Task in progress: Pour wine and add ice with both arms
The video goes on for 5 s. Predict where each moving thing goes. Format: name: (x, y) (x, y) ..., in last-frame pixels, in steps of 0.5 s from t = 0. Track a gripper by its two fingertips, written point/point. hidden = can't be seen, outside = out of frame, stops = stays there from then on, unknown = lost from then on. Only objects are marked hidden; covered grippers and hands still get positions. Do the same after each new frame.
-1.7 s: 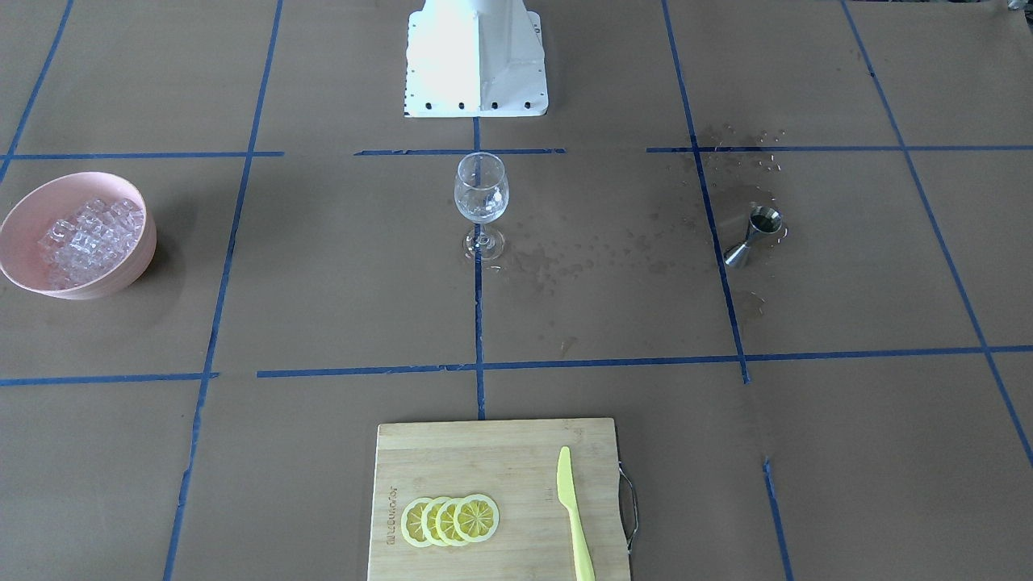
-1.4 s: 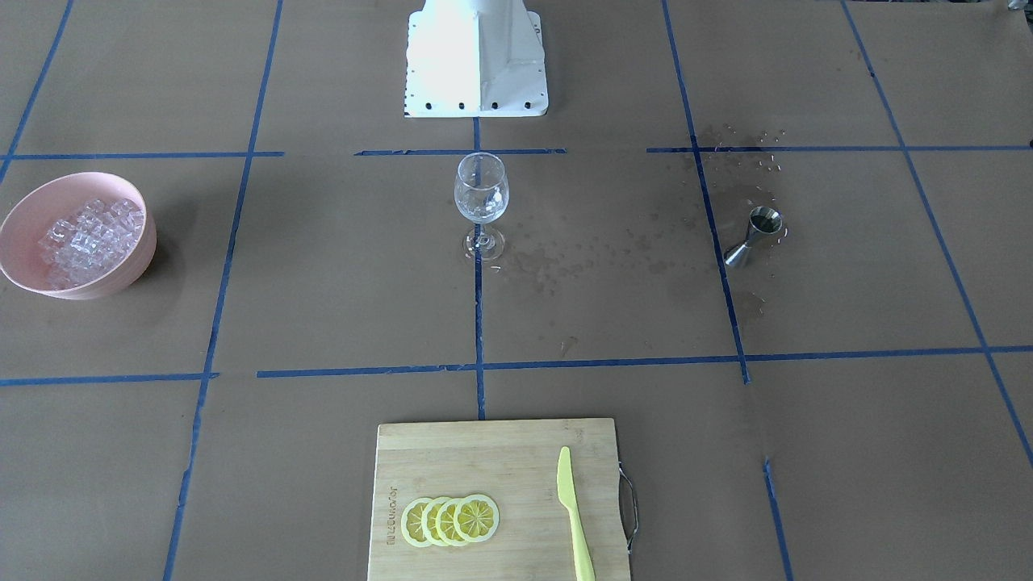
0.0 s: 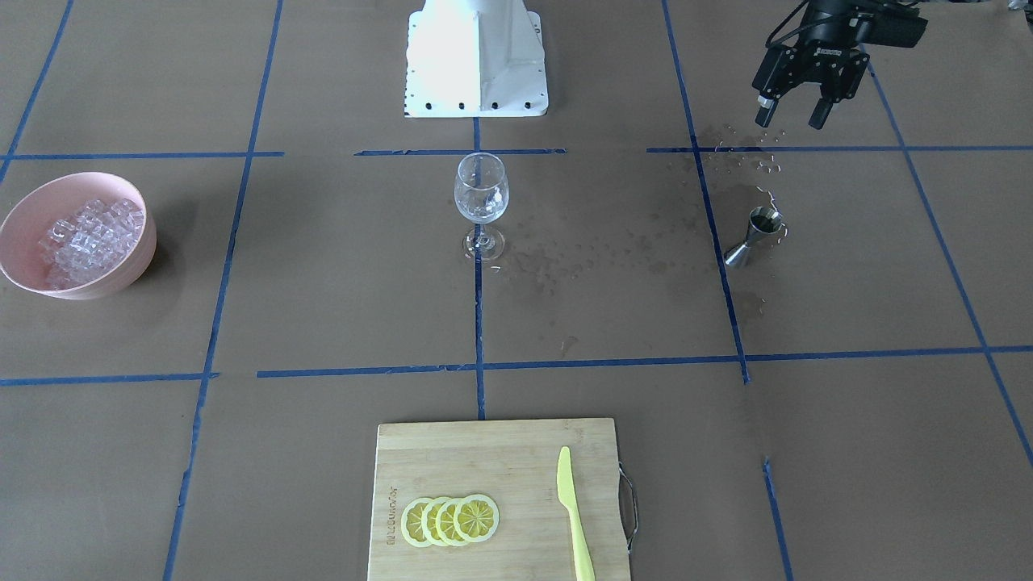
robot's left gripper: (814, 128)/(764, 126) (797, 132)/(750, 137) (790, 169)/(743, 175) (773, 203)/(725, 209) (767, 220)/(718, 227) (776, 231)/(728, 240) (775, 237)/(730, 246) (774, 247)/(733, 255) (771, 251)/(737, 259) (765, 257)/(747, 262) (764, 250)/(753, 253)

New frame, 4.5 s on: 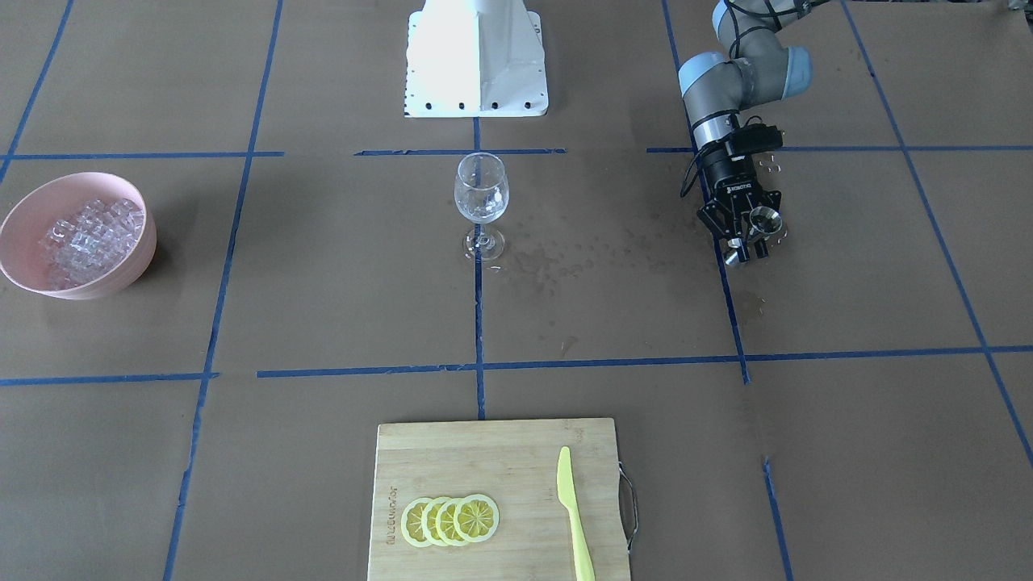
steel jigger: (755, 234) (757, 222) (746, 204) (724, 183) (686, 170) (647, 157) (604, 152) (574, 151) (554, 150) (544, 148) (535, 145)
robot's left gripper: (766, 257)/(746, 261) (764, 252)/(753, 255) (755, 236)/(743, 237) (733, 217)/(720, 216) (679, 205)/(664, 204) (649, 193)/(632, 192) (609, 193)/(593, 192) (578, 183)/(563, 181) (561, 186)/(547, 184) (553, 181)/(539, 182) (545, 176)/(531, 177)
robot's right gripper: outside outside outside outside outside outside outside outside outside outside (18, 217)/outside

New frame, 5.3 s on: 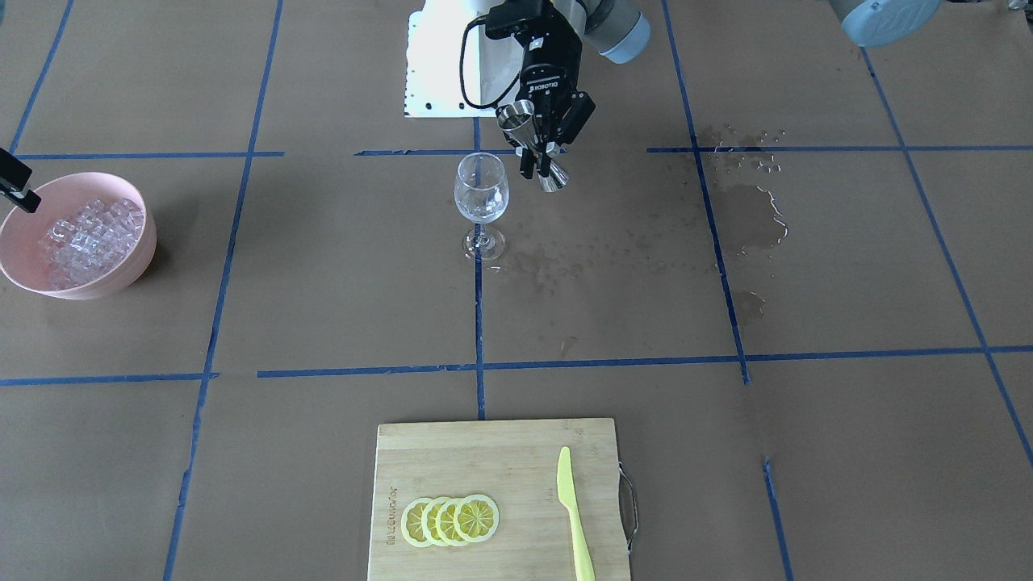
steel jigger: (529, 144) (529, 149) (531, 154) (533, 159) (535, 162) (537, 165) (537, 162) (537, 159) (539, 159) (543, 161) (547, 163)
robot's left gripper: (542, 176)/(528, 178) (540, 180)/(528, 183) (538, 181)/(527, 185) (543, 187)/(534, 192) (547, 191)/(539, 197) (549, 190)/(544, 197) (548, 184)/(544, 191) (549, 181)/(547, 189) (543, 180)/(543, 188) (549, 183)/(545, 191) (558, 189)/(548, 195)
robot's right gripper: (38, 211)/outside (49, 205)/outside (56, 204)/outside (63, 204)/outside stops

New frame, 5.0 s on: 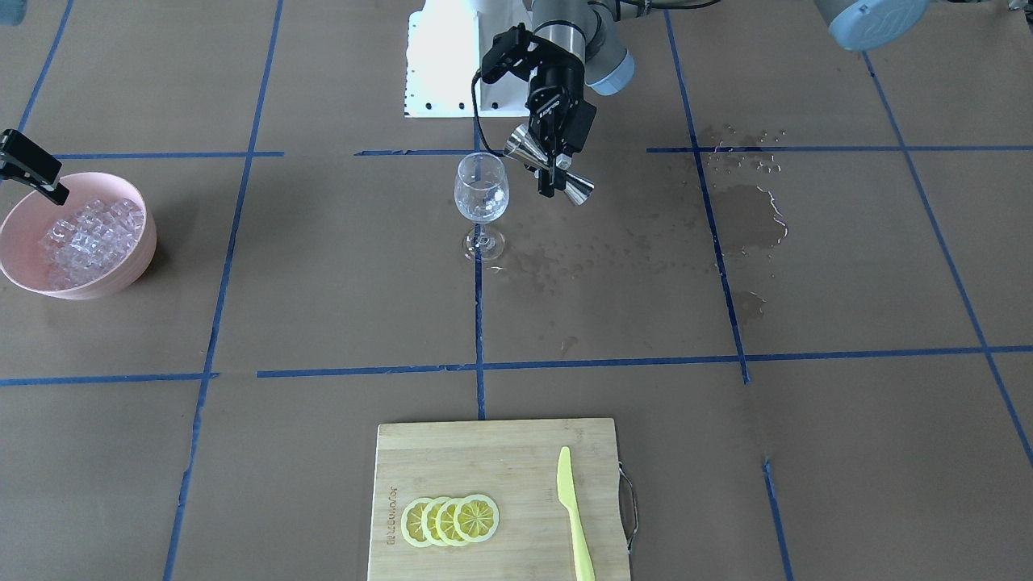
steel jigger: (547, 163) (552, 157) (558, 150) (563, 144) (613, 156) (667, 169) (713, 181) (717, 182) (727, 186) (743, 194) (759, 201)
clear ice cube: (77, 240) (77, 240) (77, 240) (77, 240) (77, 240) (77, 240) (77, 240) (77, 240) (77, 236) (77, 226) (76, 216)
robot's left gripper: (558, 189)/(548, 195) (566, 177)/(553, 181) (563, 176)/(548, 177) (568, 180)/(552, 179) (610, 198)/(593, 198) (704, 219)/(686, 217) (718, 219)/(699, 218) (723, 220)/(705, 219) (726, 221)/(708, 220) (758, 233)/(741, 232) (766, 236)/(751, 233)
robot's right gripper: (67, 202)/(0, 200) (83, 211)/(15, 209) (94, 218)/(27, 218) (98, 226)/(33, 225) (107, 229)/(43, 226) (114, 230)/(51, 226) (115, 238)/(57, 236) (112, 242)/(68, 241) (101, 243)/(87, 242) (94, 227)/(80, 227) (94, 217)/(79, 217)

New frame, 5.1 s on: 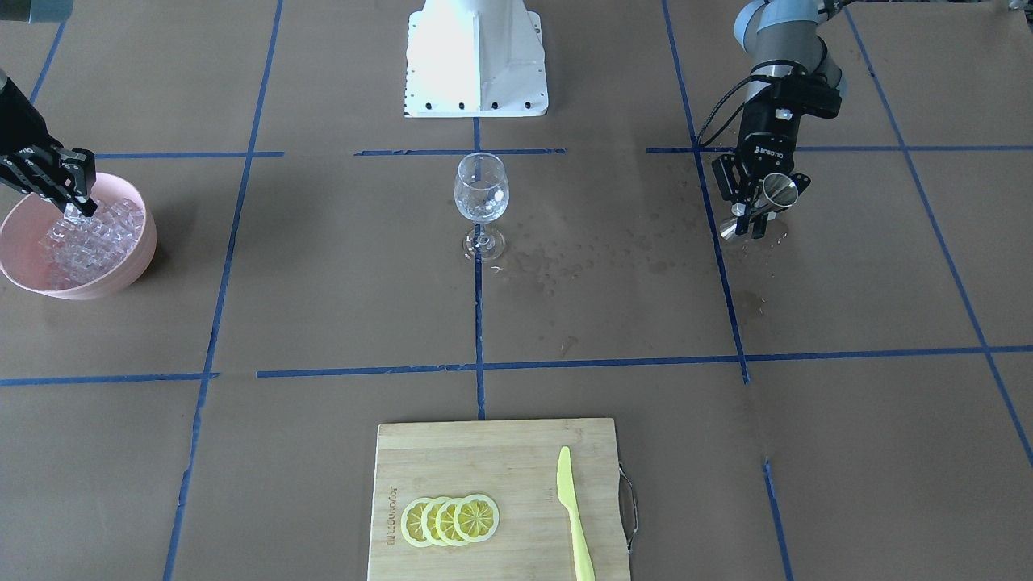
clear ice cube: (76, 213) (75, 194) (75, 176) (76, 166) (79, 166) (82, 166) (102, 165) (145, 161) (187, 157) (239, 158) (291, 159)
robot's left gripper: (758, 237)/(744, 234) (749, 231)/(737, 228) (762, 236)/(750, 235) (763, 237)/(751, 236) (760, 236)/(747, 235) (760, 235)/(741, 234) (761, 235)/(738, 233) (769, 232)/(721, 227) (765, 230)/(714, 221) (779, 215)/(727, 204) (779, 197)/(729, 181)
robot's right gripper: (96, 216)/(81, 215) (105, 203)/(90, 203) (98, 174)/(84, 176) (94, 165)/(80, 168) (95, 165)/(81, 168) (96, 165)/(82, 168) (113, 165)/(99, 169) (150, 160)/(137, 165) (203, 155)/(190, 161) (255, 158)/(242, 164) (293, 156)/(279, 163)

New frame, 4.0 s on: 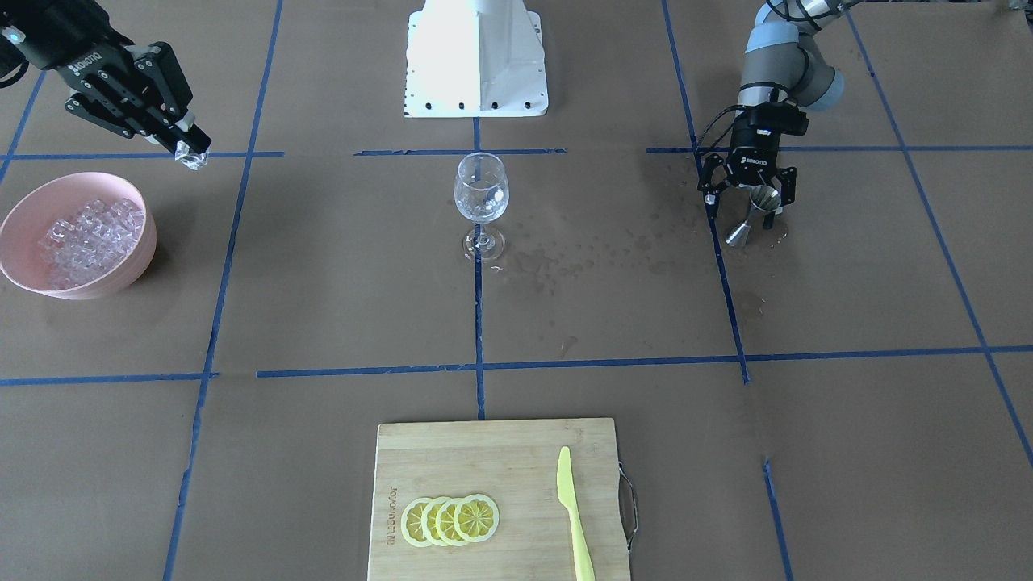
clear ice cube: (190, 157) (243, 158) (295, 159) (359, 166) (423, 174) (459, 167) (475, 173) (478, 194) stops
robot's left gripper: (766, 229)/(714, 220) (779, 214)/(728, 203) (780, 194)/(731, 179) (779, 166)/(732, 146) (774, 131)/(731, 104) (788, 109)/(749, 76) (787, 99)/(750, 63) (788, 90)/(753, 53) (777, 87)/(741, 50) (761, 109)/(721, 74) (776, 159)/(726, 126)
robot's right gripper: (207, 155)/(194, 161) (258, 158)/(245, 165) (300, 157)/(287, 163) (389, 169)/(375, 175) (439, 173)/(424, 179) (479, 161)/(465, 167) (488, 159)/(474, 165) (500, 152)/(466, 167) (512, 137)/(456, 161) (509, 132)/(453, 157) (484, 146)/(425, 169)

